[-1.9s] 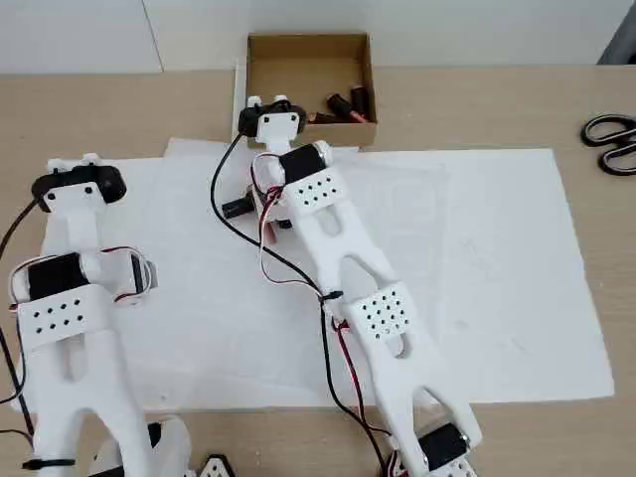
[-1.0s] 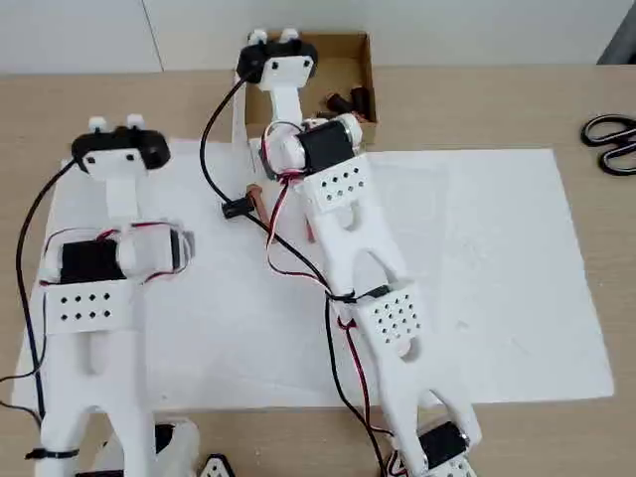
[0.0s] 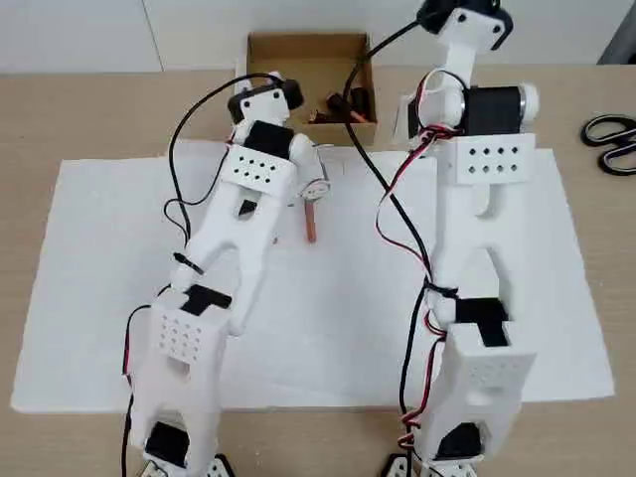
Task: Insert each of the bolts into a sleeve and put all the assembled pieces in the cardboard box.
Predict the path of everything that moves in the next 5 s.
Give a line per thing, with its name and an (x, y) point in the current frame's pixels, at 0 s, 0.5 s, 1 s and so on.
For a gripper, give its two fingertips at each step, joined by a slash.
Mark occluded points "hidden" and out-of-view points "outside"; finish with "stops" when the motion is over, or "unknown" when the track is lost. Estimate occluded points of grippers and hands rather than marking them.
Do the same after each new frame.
copper-colored bolt: (308, 210) (309, 209) (313, 208) (313, 213) (312, 201) (304, 194) (296, 188) (288, 182) (283, 189) (276, 218) (327, 214)
left gripper: (287, 183)/(317, 187) (291, 187)/(318, 195) (297, 193)/(319, 199) (302, 199)/(316, 200) (301, 186)/(315, 186) (294, 178)/(308, 178) (287, 170)/(302, 171) (280, 162)/(295, 163) (275, 168)/(291, 169) (267, 191)/(285, 192) (319, 190)/(337, 190)
right gripper: (437, 125)/(417, 122) (435, 127)/(415, 124) (435, 127)/(415, 124) (435, 127)/(415, 124) (435, 127)/(415, 124) (466, 174)/(445, 171) (497, 220)/(474, 218) (528, 266)/(503, 265) (525, 268)/(500, 267) (492, 259)/(467, 261) (428, 264)/(404, 267)

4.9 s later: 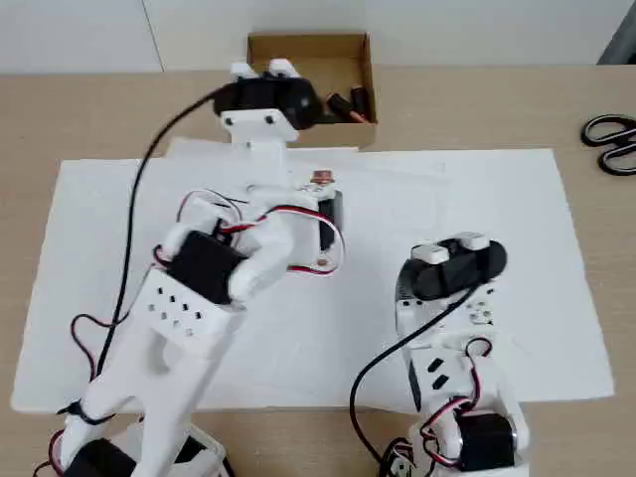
copper-colored bolt: (322, 216) (347, 206) (378, 214) (385, 214) (384, 218) (387, 227) (389, 240) (390, 254) (390, 265) (390, 273) hidden
left gripper: (314, 192)/(332, 192) (337, 183)/(355, 181) (368, 191)/(387, 189) (374, 192)/(393, 190) (374, 196)/(393, 194) (378, 207)/(397, 205) (380, 222)/(399, 220) (381, 238)/(400, 238) (333, 231)/(357, 230) (213, 187)/(249, 183) (160, 179)/(202, 178)
right gripper: (430, 263)/(406, 266) (418, 267)/(394, 271) (413, 268)/(390, 272) (406, 271)/(382, 275) (404, 271)/(381, 276) (404, 271)/(381, 276) (404, 272)/(381, 277) (404, 272)/(381, 277) (404, 272)/(380, 277) (403, 270)/(379, 276) (389, 234)/(366, 240)

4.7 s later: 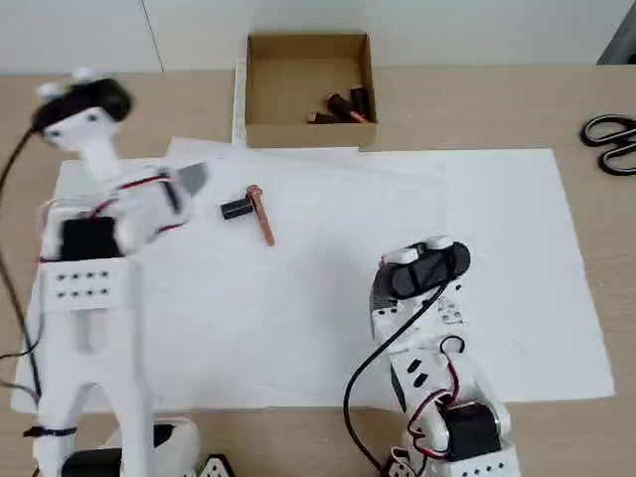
copper-colored bolt: (390, 276) hidden hidden hidden hidden hidden (327, 112) stops
copper-colored bolt: (260, 214) (260, 214) (260, 214) (260, 214) (260, 214) (260, 214) (260, 214) (260, 214) (259, 212) (266, 211) (281, 214)
left gripper: (165, 169)/(206, 165) (157, 186)/(199, 187) (149, 203)/(192, 210) (143, 217)/(188, 229) (145, 219)/(189, 232) (155, 220)/(199, 232) (206, 217)/(250, 220) (243, 198)/(289, 203) (247, 194)/(292, 199) (257, 197)/(295, 203) (273, 204)/(300, 209)
right gripper: (402, 269)/(379, 275) (380, 211)/(358, 217) (357, 153)/(337, 159) (338, 106)/(320, 112) (336, 106)/(316, 112) (345, 103)/(320, 109) (386, 96)/(359, 101) (401, 108)/(371, 112) (390, 111)/(360, 116) stops

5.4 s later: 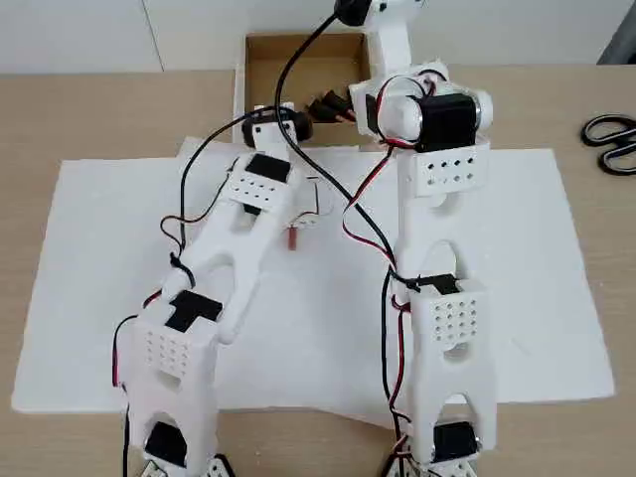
copper-colored bolt: (294, 219) (296, 229) (286, 257) (286, 263) (287, 263) (291, 264) (291, 262) (282, 252) (204, 210) (108, 234) (116, 240)
left gripper: (287, 211)/(306, 215) (289, 227)/(306, 233) (279, 252)/(302, 263) (279, 255)/(308, 266) (279, 253)/(310, 261) (284, 252)/(305, 258) (285, 251)/(301, 255) (277, 240)/(292, 244) (196, 197)/(212, 199) (96, 223)/(110, 218) (103, 230)/(118, 225)
right gripper: (389, 111)/(359, 116) (387, 112)/(357, 117) (387, 112)/(357, 117) (387, 112)/(357, 117) (387, 112)/(357, 117) (387, 112)/(357, 117) (387, 112)/(357, 117) (387, 112)/(357, 117) (336, 136)/(308, 147) (272, 172)/(250, 191) (258, 190)/(242, 211)

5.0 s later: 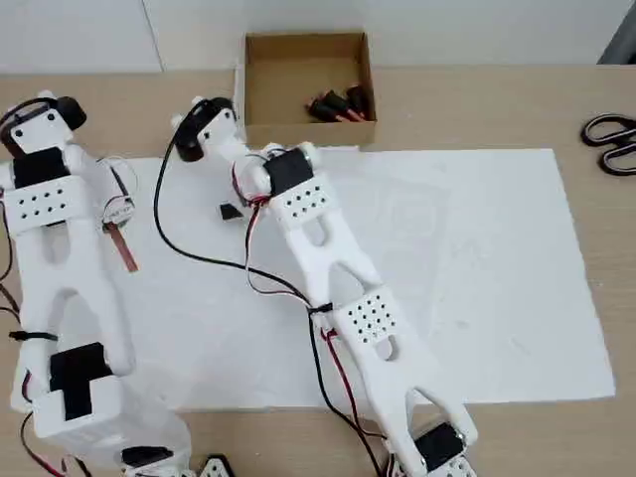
black sleeve: (237, 209) hidden hidden hidden hidden hidden hidden (326, 207) (321, 209) (322, 220) (326, 233)
right gripper: (258, 190)/(242, 211) (251, 193)/(236, 216) (243, 196)/(230, 221) (242, 198)/(231, 220) (252, 197)/(240, 216) (284, 186)/(269, 202) (316, 189)/(295, 200) (336, 202)/(307, 210) (331, 205)/(300, 212) (332, 215)/(300, 221) (337, 227)/(305, 233)

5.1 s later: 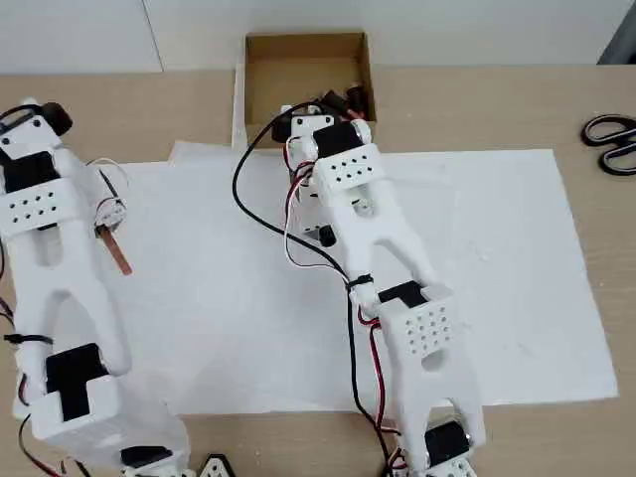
copper-colored bolt: (110, 243) (112, 246) (113, 248) (114, 249) (114, 249) (118, 249) (135, 240) (163, 216) (199, 196) (263, 183) (314, 177)
black sleeve: (327, 236) (323, 241) (319, 247) (317, 250) (317, 250) (315, 245) (311, 236) hidden (359, 182) hidden hidden
left gripper: (97, 235)/(112, 229) (99, 238)/(114, 232) (100, 241)/(116, 235) (101, 242)/(117, 236) (101, 242)/(117, 236) (105, 241)/(121, 235) (122, 231)/(138, 226) (153, 204)/(169, 201) (189, 181)/(205, 179) (252, 166)/(268, 163) (304, 158)/(320, 156)
right gripper: (338, 230)/(306, 236) (334, 235)/(302, 240) (330, 241)/(298, 245) (328, 244)/(295, 249) (328, 245)/(299, 251) (326, 240)/(303, 247) (330, 223)/(308, 230) (353, 196)/(333, 205) (372, 198)/(351, 207) (372, 230)/(350, 240) (365, 236)/(342, 247)

